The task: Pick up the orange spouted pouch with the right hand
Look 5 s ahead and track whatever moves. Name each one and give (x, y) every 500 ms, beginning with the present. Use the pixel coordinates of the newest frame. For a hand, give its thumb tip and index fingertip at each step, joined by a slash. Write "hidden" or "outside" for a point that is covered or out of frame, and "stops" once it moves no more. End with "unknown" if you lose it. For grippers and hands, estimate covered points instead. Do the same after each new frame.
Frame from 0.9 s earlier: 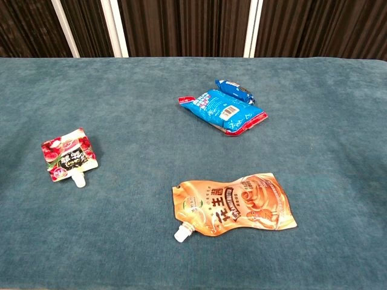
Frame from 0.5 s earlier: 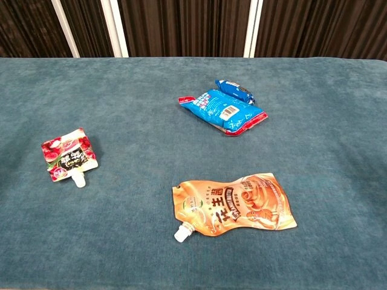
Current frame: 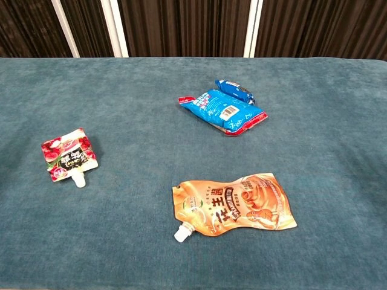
right robot hand: outside outside (386, 222)/(349, 155) (313, 227)/(266, 150) (267, 233)/(219, 159) (249, 238)/(202, 165) (242, 243)/(197, 174) (233, 238)/(194, 177) (223, 224)/(195, 177) (221, 223)/(201, 187) (217, 215)/(207, 192)

